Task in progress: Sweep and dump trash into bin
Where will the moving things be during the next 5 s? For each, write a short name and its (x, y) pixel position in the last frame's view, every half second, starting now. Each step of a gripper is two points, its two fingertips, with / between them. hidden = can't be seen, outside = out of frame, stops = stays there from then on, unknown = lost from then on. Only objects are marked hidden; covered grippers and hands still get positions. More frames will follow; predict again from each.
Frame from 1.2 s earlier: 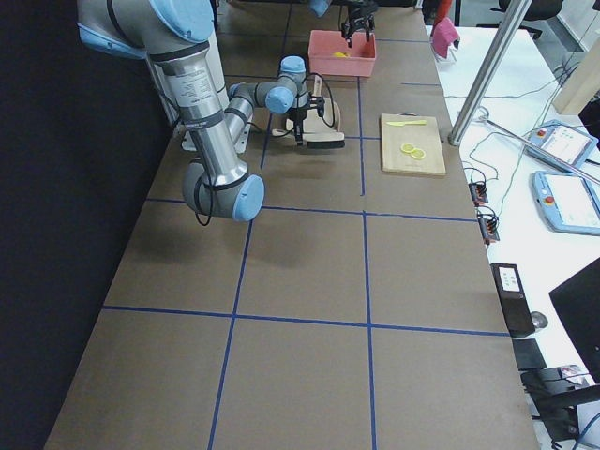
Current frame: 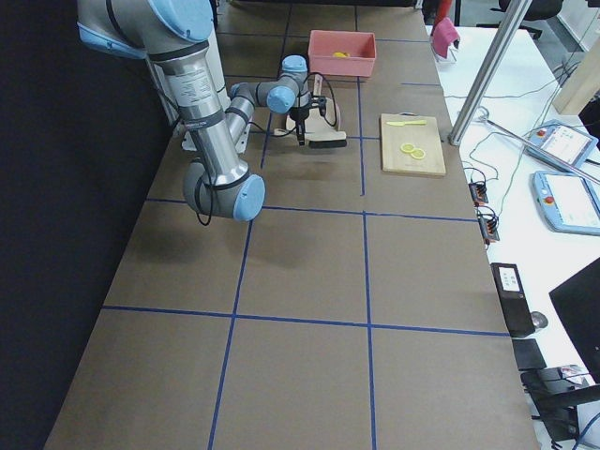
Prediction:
beige hand brush with black bristles: (318, 139) (330, 140) (344, 164) (339, 195) (328, 228) (317, 260) (312, 274) (310, 279) stops
robot's right gripper: (302, 140)/(302, 144) (312, 142)/(313, 146) (326, 166)/(327, 170) (320, 199)/(321, 204) (302, 235)/(302, 241) (298, 261)/(298, 268) (291, 276)/(291, 283) (292, 277)/(291, 285) (303, 266)/(302, 288) (304, 270)/(305, 301) (305, 278)/(306, 311)

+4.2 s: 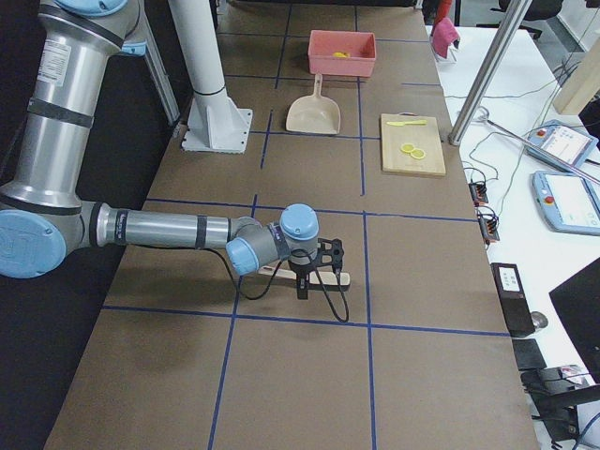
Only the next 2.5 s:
robot's right gripper: (304, 265)/(304, 294) (305, 270)/(306, 302) (305, 279)/(306, 312) (307, 278)/(309, 310) stops

